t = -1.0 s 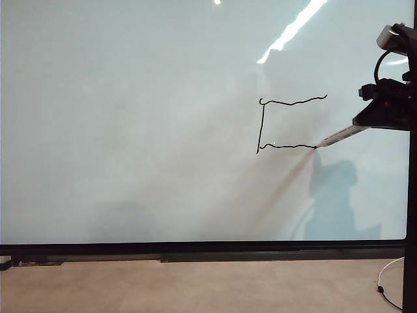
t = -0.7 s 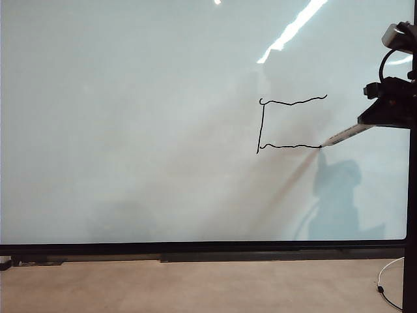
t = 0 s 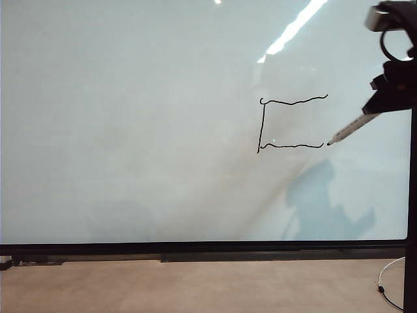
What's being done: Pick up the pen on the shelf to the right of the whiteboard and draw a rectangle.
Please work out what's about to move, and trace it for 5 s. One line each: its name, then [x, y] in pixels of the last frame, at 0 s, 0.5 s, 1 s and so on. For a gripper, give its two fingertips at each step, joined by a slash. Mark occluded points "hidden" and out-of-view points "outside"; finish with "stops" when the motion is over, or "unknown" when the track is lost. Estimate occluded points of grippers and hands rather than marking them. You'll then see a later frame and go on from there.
white marker pen: [360, 122] [358, 124] [356, 121] [351, 115] [351, 109] [353, 97] [353, 78] [353, 68] [364, 53] [398, 39] hidden
robot's right gripper: [369, 110]/[372, 109] [368, 110]/[371, 108] [359, 117]/[362, 115] [354, 105]/[356, 103] [352, 105]/[355, 103] [356, 85]/[359, 83] [355, 66]/[358, 64] [354, 53]/[357, 51] [354, 48]/[357, 46] [409, 21]/[413, 20] outside

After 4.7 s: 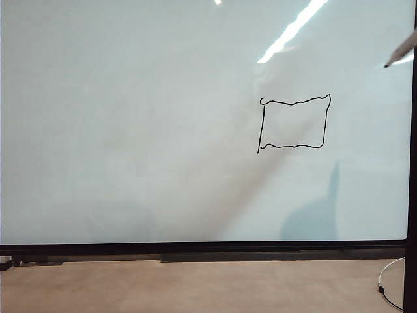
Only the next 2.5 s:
white marker pen: [414, 38] hidden hidden hidden [416, 103] [416, 93]

